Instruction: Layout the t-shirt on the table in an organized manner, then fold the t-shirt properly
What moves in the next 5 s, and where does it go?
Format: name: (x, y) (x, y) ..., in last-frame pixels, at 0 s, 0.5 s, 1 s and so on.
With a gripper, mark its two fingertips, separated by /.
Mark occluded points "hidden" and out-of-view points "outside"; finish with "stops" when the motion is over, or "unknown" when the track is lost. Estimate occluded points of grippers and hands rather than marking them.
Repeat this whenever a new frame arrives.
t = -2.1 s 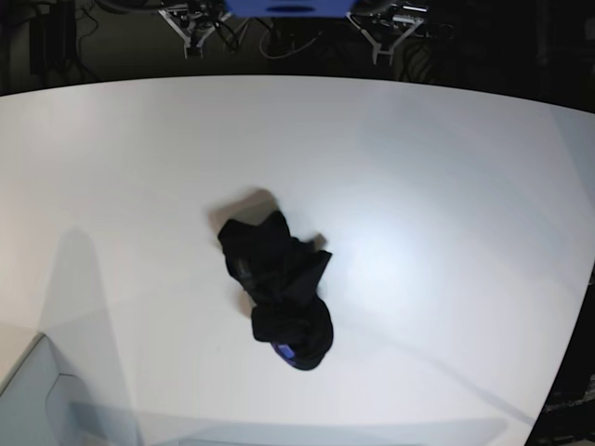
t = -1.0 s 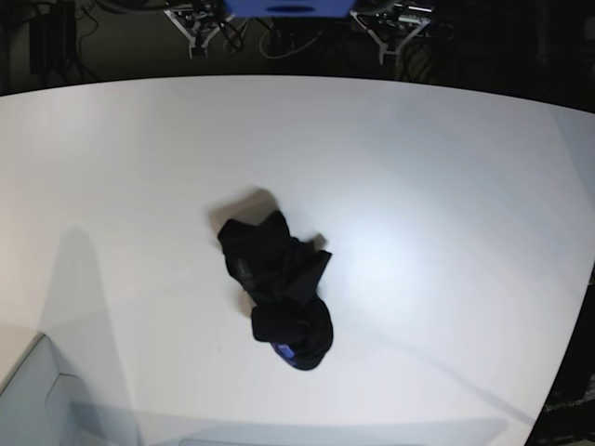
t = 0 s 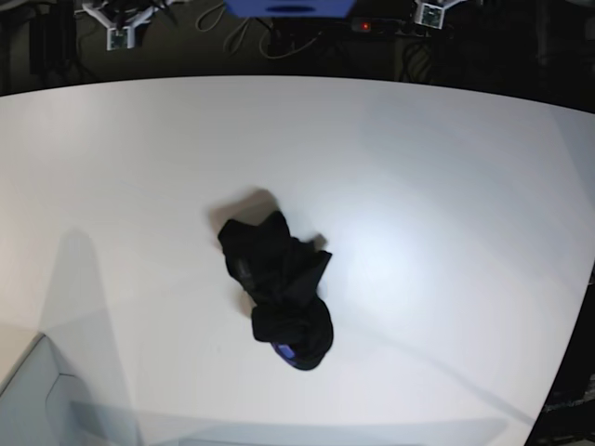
black t-shirt: (280, 286) (280, 286) (280, 286) (279, 287) (276, 288) (274, 289) (302, 244) (335, 207) (367, 187) (375, 185) (377, 187)
robot's left gripper: (410, 24)/(410, 24) (406, 120)/(403, 119) (430, 267)/(379, 261) (366, 350)/(324, 340) (346, 336)/(307, 327) (307, 335)/(304, 334) (340, 318)/(336, 317) (432, 217)/(429, 217) (430, 198)/(427, 197) stops
robot's right gripper: (140, 44)/(139, 44) (124, 141)/(123, 141) (210, 168)/(174, 166) (203, 157)/(167, 156) (204, 159)/(169, 158) (203, 159)/(168, 158) (234, 185)/(197, 187) (266, 200)/(223, 207) (344, 217)/(301, 237) (390, 221)/(364, 235) (390, 219)/(363, 232)

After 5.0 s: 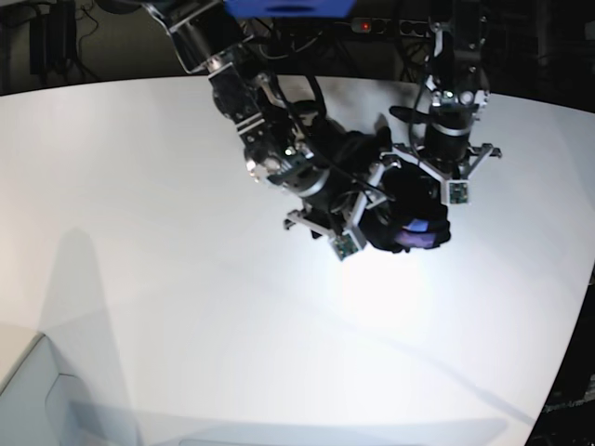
black t-shirt: (377, 187) (383, 186) (389, 185) (391, 183) (389, 180) (388, 179) (391, 181) (388, 187) (389, 186) (396, 181) (378, 187)
robot's left gripper: (430, 198)/(427, 198) (431, 199)/(427, 199) (454, 201)/(451, 201) (445, 186)/(442, 186) (442, 183)/(439, 183) (442, 182)/(439, 183) (429, 182)/(426, 182) (429, 178)/(426, 178) (456, 183)/(453, 183) (449, 185)/(445, 185) (427, 184)/(424, 184)
robot's right gripper: (390, 219)/(363, 232) (376, 235)/(375, 235) (338, 270)/(337, 271) (402, 216)/(366, 235) (426, 206)/(391, 222) (427, 208)/(396, 223) (422, 206)/(404, 216) (412, 216)/(407, 218) (355, 269)/(355, 269) (404, 226)/(395, 230) (405, 186)/(381, 196)

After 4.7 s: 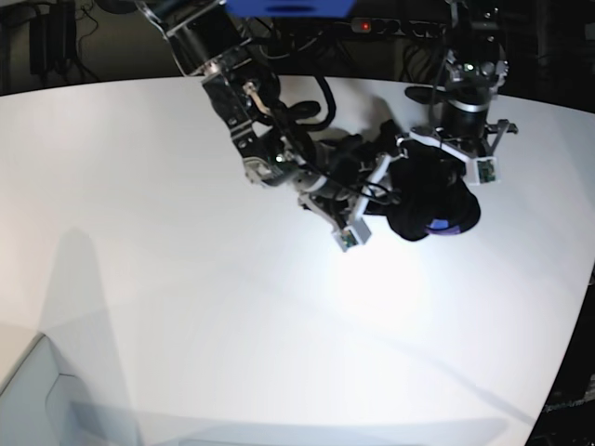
black t-shirt: (395, 182) (367, 190) (371, 207) (373, 218) (369, 223) (369, 231) (374, 243) (377, 269) (369, 316) (338, 330) (316, 314)
robot's left gripper: (447, 185)/(444, 185) (398, 174)/(395, 174) (393, 165)/(390, 165) (393, 166)/(390, 166) (421, 171)/(418, 171) (456, 174)/(453, 174) (486, 202)/(483, 202) (489, 235)/(486, 236) (507, 297)/(492, 301) (474, 264)/(443, 266) (446, 258)/(416, 262)
robot's right gripper: (407, 198)/(384, 207) (400, 183)/(375, 192) (403, 200)/(378, 210) (398, 204)/(382, 209) (394, 222)/(391, 222) (346, 250)/(344, 250) (304, 298)/(302, 298) (307, 361)/(304, 361) (316, 421)/(313, 421) (285, 433)/(283, 433) (251, 405)/(249, 404)

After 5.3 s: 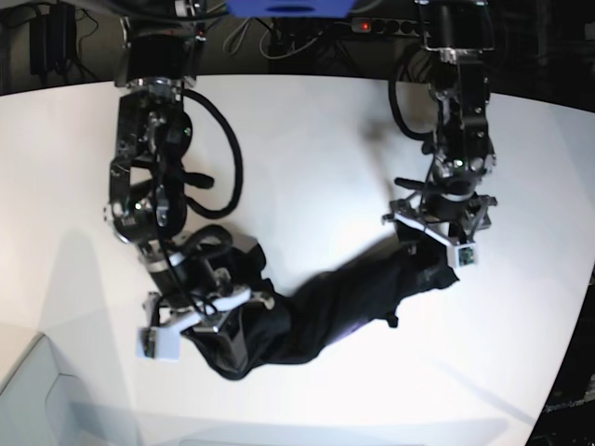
black t-shirt: (311, 304) (305, 291) (292, 268) (299, 258) (307, 251) (307, 251) (309, 251) (322, 252) (390, 290) (404, 311) (343, 313)
robot's left gripper: (445, 245)/(406, 251) (438, 265)/(399, 272) (436, 325)/(433, 326) (457, 354)/(455, 354) (480, 284)/(450, 289) (515, 307)/(487, 317) (482, 311)/(458, 323) (475, 321)/(472, 322) (533, 413)/(530, 414) outside (226, 423)/(212, 414)
robot's right gripper: (242, 371)/(240, 370) (228, 310)/(226, 310) (180, 233)/(178, 233) (165, 198)/(160, 199) (176, 171)/(165, 173) (176, 208)/(165, 210) (196, 216)/(165, 222) (195, 216)/(164, 223) (193, 220)/(163, 226) (163, 213)/(133, 215) (109, 211)/(81, 207)

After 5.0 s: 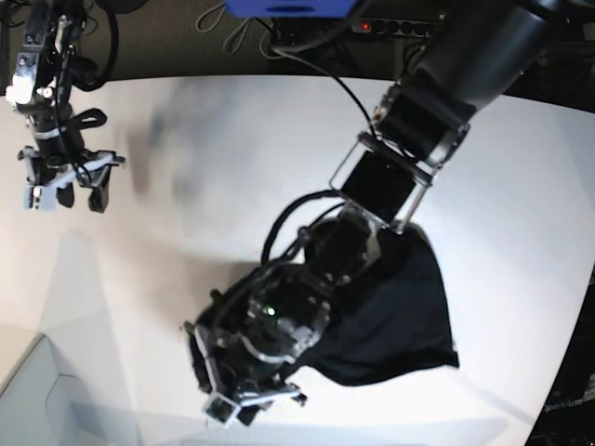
black t-shirt: (339, 313) (313, 320) (313, 320) (313, 320) (331, 308) (349, 295) (362, 287) (375, 279) (373, 275) (363, 257) (346, 242)
robot's left gripper: (228, 411)/(208, 398) (331, 397)/(275, 383) (430, 256)/(383, 257) (426, 244)/(382, 247) (407, 258)/(404, 258) (454, 228)/(451, 228) (469, 203)/(466, 203) (468, 197)/(466, 197) (469, 194)/(467, 194) (494, 199)/(492, 199) (497, 219)/(494, 219)
robot's right gripper: (105, 210)/(77, 206) (101, 208)/(74, 202) (119, 218)/(92, 213) (121, 216)/(93, 211) (129, 216)/(101, 212) (228, 265)/(198, 269) (308, 299)/(272, 316) (293, 299)/(261, 317) (301, 295)/(278, 307) (230, 330)/(227, 331) (202, 272)/(185, 276)

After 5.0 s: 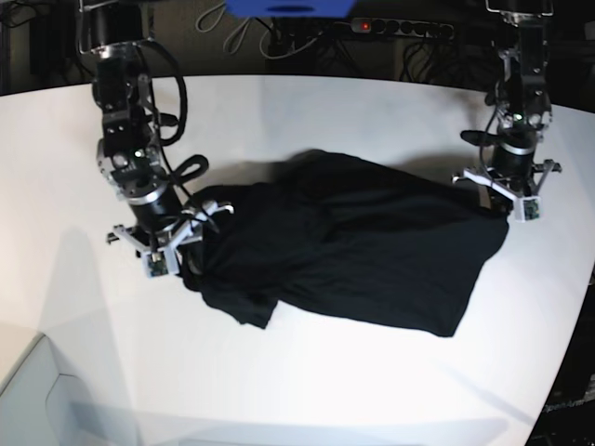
black t-shirt: (346, 242) (343, 244) (341, 241) (330, 200) (330, 190) (334, 188) (335, 188) (349, 187) (357, 187) stops
robot's left gripper: (497, 219)/(494, 219) (497, 218)/(494, 218) (525, 233)/(523, 234) (531, 196)/(528, 197) (525, 157)/(513, 161) (578, 168)/(563, 177) (477, 258)/(460, 264) (503, 240)/(487, 245) (536, 228)/(522, 235) stops
robot's right gripper: (202, 272)/(185, 276) (183, 260)/(180, 260) (153, 231)/(151, 232) (112, 141)/(110, 140) (140, 146)/(130, 146) (124, 150)/(107, 149) (136, 175)/(119, 175) (183, 208)/(166, 212) (218, 132)/(203, 139) (212, 190)/(195, 199) (228, 194)/(199, 210)

